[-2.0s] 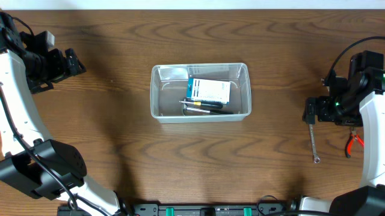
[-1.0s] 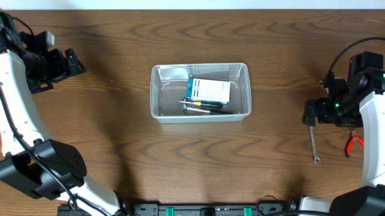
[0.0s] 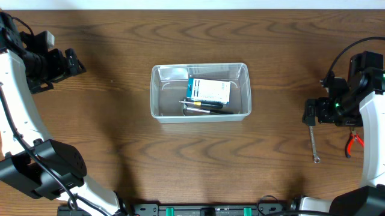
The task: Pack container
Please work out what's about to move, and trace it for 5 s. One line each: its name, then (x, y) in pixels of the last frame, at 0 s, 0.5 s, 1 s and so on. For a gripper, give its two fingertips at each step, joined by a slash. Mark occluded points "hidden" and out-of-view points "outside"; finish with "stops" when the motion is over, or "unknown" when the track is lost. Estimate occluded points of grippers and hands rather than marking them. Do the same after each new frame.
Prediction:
robot's right gripper: (304, 120)/(336, 122) (304, 120)/(336, 122) (306, 118)/(339, 119) (307, 116)/(340, 118) (310, 119)/(343, 117) (313, 118)/(347, 116) (312, 125)/(346, 123) (315, 131)/(350, 131) (308, 118)/(341, 117) (303, 113)/(334, 112) (298, 120)/(327, 119)

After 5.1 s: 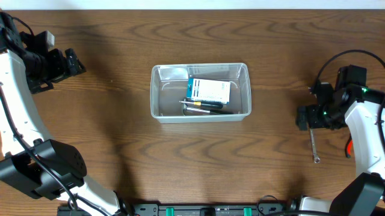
robot's right gripper: (297, 123)/(327, 121) (297, 124)/(326, 121) (301, 136)/(330, 135) (308, 138)/(338, 137) (306, 138)/(335, 137) (306, 134)/(335, 134) (306, 133)/(335, 132) (305, 132)/(333, 131) (301, 132)/(330, 131) stops

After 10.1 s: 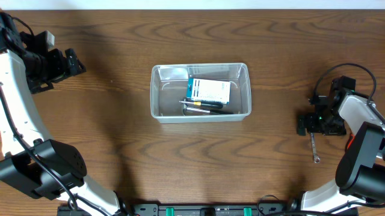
silver wrench: (313, 139) (313, 139) (313, 139) (313, 139) (313, 139) (313, 139) (313, 139) (313, 139) (315, 136) (297, 107) (279, 79)
robot's right gripper: (299, 132)/(326, 133) (300, 131)/(324, 132) (304, 131)/(321, 131) (308, 130)/(318, 130) (309, 131)/(316, 131) (309, 132)/(315, 133) (310, 133)/(314, 133) (311, 133)/(313, 133) (313, 129)/(314, 130) (316, 96)/(317, 96) (284, 61)/(285, 61)

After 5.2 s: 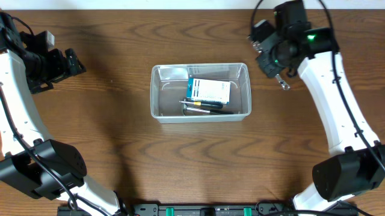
silver wrench: (271, 67) hidden hidden hidden (201, 98) stops
robot's right gripper: (268, 60)/(269, 60) (244, 65)/(245, 63) (223, 65)/(224, 63) (214, 76)/(214, 74) (210, 80)/(211, 77) (210, 91)/(217, 70) (239, 88)/(257, 62) (295, 85)/(335, 73) (332, 120)/(380, 123) (327, 121)/(373, 123) (313, 130)/(352, 133)

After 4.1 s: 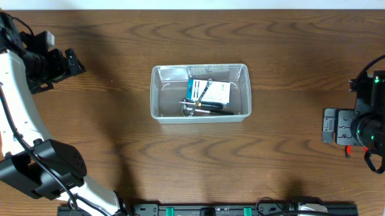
robot's right gripper: (328, 120)/(375, 122) (326, 125)/(372, 125) (309, 131)/(346, 133) (316, 127)/(350, 131) (332, 120)/(365, 130) (344, 124)/(373, 145) (334, 121)/(363, 133) (334, 122)/(365, 126) (327, 134)/(357, 134) (332, 141)/(362, 146) (335, 144)/(365, 152)

